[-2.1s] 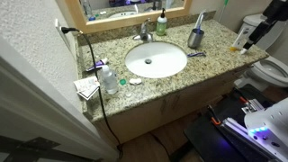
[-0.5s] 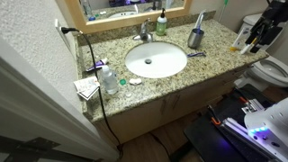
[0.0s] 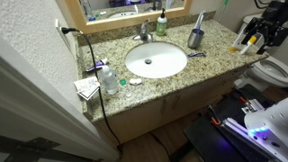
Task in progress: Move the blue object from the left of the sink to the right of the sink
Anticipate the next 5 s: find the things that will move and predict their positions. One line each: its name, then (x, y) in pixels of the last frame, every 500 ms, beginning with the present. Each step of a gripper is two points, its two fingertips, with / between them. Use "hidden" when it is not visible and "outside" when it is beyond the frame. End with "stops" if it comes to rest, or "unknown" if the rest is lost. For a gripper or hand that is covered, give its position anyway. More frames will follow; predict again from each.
gripper: (244, 43)/(258, 53) (242, 43)/(259, 52) (224, 51)/(243, 57) (222, 37)/(244, 45) (204, 35)/(224, 45) (180, 40)/(200, 50) (168, 48)/(191, 56) (160, 50)/(182, 57) (125, 47)/(144, 55) (125, 52)/(144, 57) (112, 58)/(130, 58)

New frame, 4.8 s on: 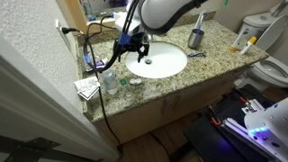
gripper: (120, 60)/(138, 61) (113, 59)/(131, 59) (111, 69)/(127, 66) (108, 73)/(123, 70) (110, 74)/(124, 69) (109, 72)/(123, 66) (108, 71)/(122, 66) (108, 71)/(122, 66) (107, 80)/(119, 73) (107, 78)/(117, 72) (109, 76)/(115, 73)

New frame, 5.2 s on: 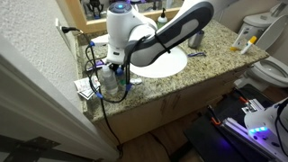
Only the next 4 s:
small blue container: (118, 72) (142, 56) (167, 50) (183, 47) (207, 41) (220, 41) (224, 43) (221, 45) (205, 49)
gripper: (115, 73)/(121, 70) (138, 56)/(145, 54) (170, 51)/(178, 50) (175, 48)/(183, 48) (210, 38)/(218, 40) (215, 40)/(222, 43) (228, 39)/(234, 43) (218, 43)/(223, 47) (204, 47)/(207, 51)

